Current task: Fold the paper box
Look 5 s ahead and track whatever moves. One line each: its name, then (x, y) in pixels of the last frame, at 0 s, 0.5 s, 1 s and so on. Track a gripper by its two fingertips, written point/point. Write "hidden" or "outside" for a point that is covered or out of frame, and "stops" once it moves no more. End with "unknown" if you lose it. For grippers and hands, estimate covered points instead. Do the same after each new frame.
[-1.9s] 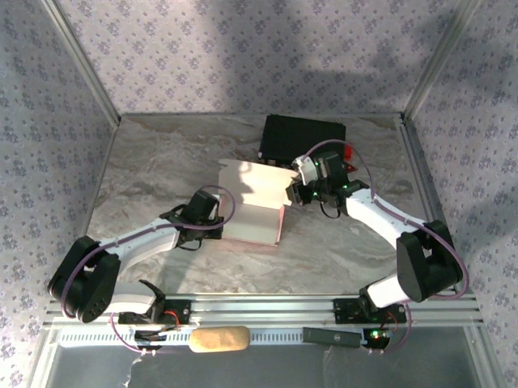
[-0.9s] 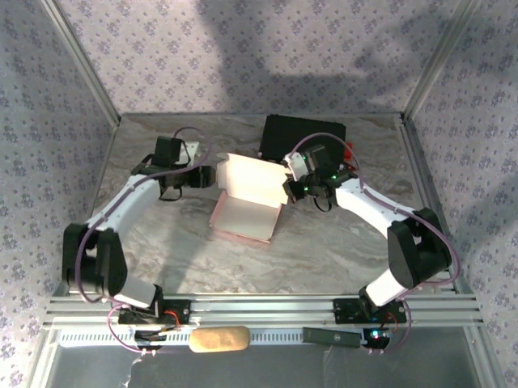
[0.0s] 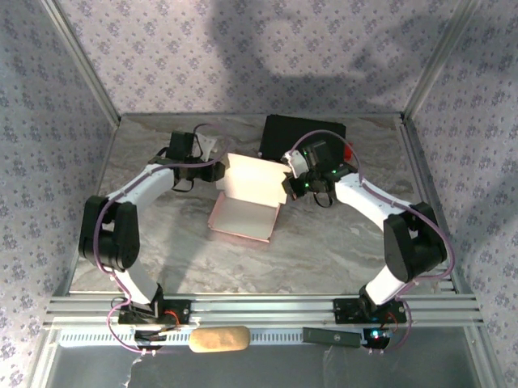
pink paper box: (249, 198) (249, 195) (248, 191) (245, 197) (246, 205) (249, 210) (252, 214) (254, 220) (259, 229) (264, 221) (267, 212)
robot's left gripper: (218, 169)/(224, 171) (222, 173)/(222, 173) (219, 175)/(219, 175) (214, 179)/(214, 179) (213, 191)/(213, 191) (217, 199)/(217, 199) (220, 202)/(220, 202) (223, 205)/(223, 205) (227, 209)/(227, 209) (232, 210)/(232, 210) (233, 210)/(233, 210)
robot's right gripper: (283, 186)/(284, 186) (281, 183)/(281, 183) (278, 177)/(278, 177) (272, 177)/(273, 177) (270, 183)/(270, 183) (274, 188)/(275, 188) (276, 195)/(280, 194) (273, 201)/(282, 201) (276, 223)/(284, 224) (273, 231)/(284, 233) (271, 224)/(282, 230)

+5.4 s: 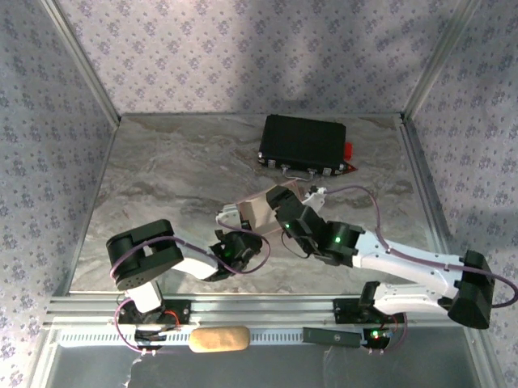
pink paper box: (270, 208) (266, 206) (263, 204) (263, 205) (264, 207) (264, 205) (265, 207) (265, 208) (265, 211) (261, 213) (259, 214)
robot's left gripper: (234, 211)/(234, 211) (234, 210)/(234, 210) (236, 211)/(236, 210) (232, 212)/(247, 212) (204, 204)/(214, 197) (225, 223)/(235, 215) (235, 217)/(243, 211) (238, 219)/(242, 216) (235, 218)/(235, 218) (228, 216)/(228, 216) (228, 216)/(228, 216)
robot's right gripper: (272, 192)/(280, 206) (263, 179)/(270, 193) (266, 185)/(268, 190) (274, 193)/(274, 194) (277, 199)/(278, 200) (277, 207)/(278, 208) (278, 214)/(279, 215) (280, 217)/(280, 218) (298, 207)/(306, 218) (291, 200)/(301, 203) (286, 205)/(296, 207)

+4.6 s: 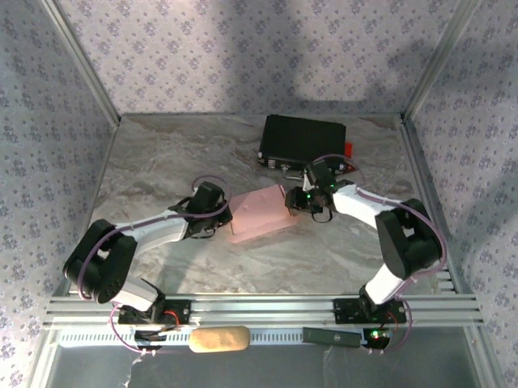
pink paper box: (260, 213) (259, 214) (258, 214) (257, 214) (256, 210) (257, 203) (259, 195) (260, 192) (262, 193) (258, 197) (241, 206)
robot's left gripper: (228, 216)/(228, 216) (228, 215)/(228, 215) (228, 213)/(228, 213) (226, 212)/(226, 212) (226, 211)/(226, 211) (204, 203)/(217, 188) (222, 214)/(227, 191) (234, 199)/(232, 185) (241, 198)/(236, 180) (242, 195)/(240, 189) (217, 198)/(215, 191)
robot's right gripper: (287, 203)/(298, 205) (286, 203)/(296, 205) (290, 208)/(302, 212) (282, 207)/(292, 213) (273, 204)/(279, 210) (281, 195)/(284, 203) (284, 190)/(285, 199) (284, 189)/(285, 198) (288, 189)/(288, 198) (288, 190)/(289, 201) (306, 173)/(313, 185)

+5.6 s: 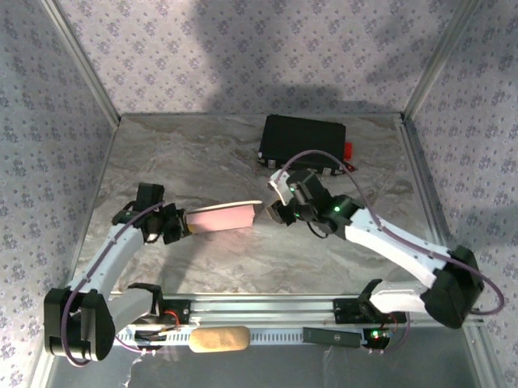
pink paper box: (220, 217) (218, 217) (216, 217) (216, 217) (216, 217) (215, 216) (215, 216) (215, 215) (215, 213) (213, 209) (213, 209)
robot's left gripper: (190, 228)/(188, 222) (187, 228)/(185, 221) (187, 228)/(185, 221) (187, 228)/(185, 221) (187, 228)/(185, 221) (187, 228)/(185, 221) (187, 227)/(185, 221) (188, 227)/(186, 221) (188, 230)/(185, 219) (172, 234)/(171, 205) (152, 200)/(158, 196)
robot's right gripper: (270, 208)/(279, 201) (255, 199)/(261, 191) (254, 207)/(258, 200) (254, 205)/(256, 202) (253, 205)/(253, 205) (251, 206)/(252, 206) (250, 206)/(250, 206) (248, 203)/(248, 203) (247, 201)/(248, 201) (245, 195)/(245, 195) (244, 194)/(245, 194)

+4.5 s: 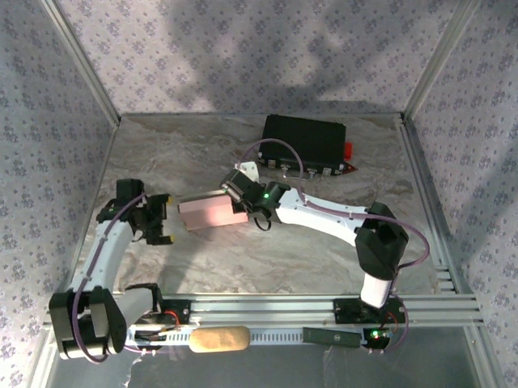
robot's left gripper: (173, 234)/(171, 206) (152, 200)/(158, 197) (166, 200)/(176, 199) (170, 200)/(182, 200) (174, 204)/(183, 205) (169, 203)/(180, 204) (173, 204)/(178, 204) (175, 204)/(175, 204) (178, 206)/(178, 206) (182, 207)/(182, 207) (183, 208)/(183, 208)

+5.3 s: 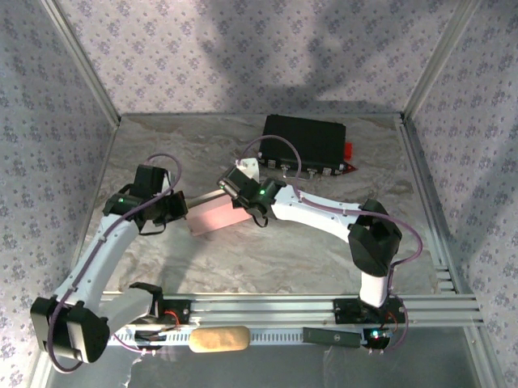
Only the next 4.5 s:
robot's right gripper: (246, 191)/(247, 191) (247, 193)/(248, 193) (247, 192)/(247, 192) (246, 197)/(251, 196) (249, 198)/(249, 198) (249, 198)/(250, 198) (250, 201)/(253, 200) (256, 192)/(265, 189) (249, 194)/(257, 189) (250, 192)/(254, 189)

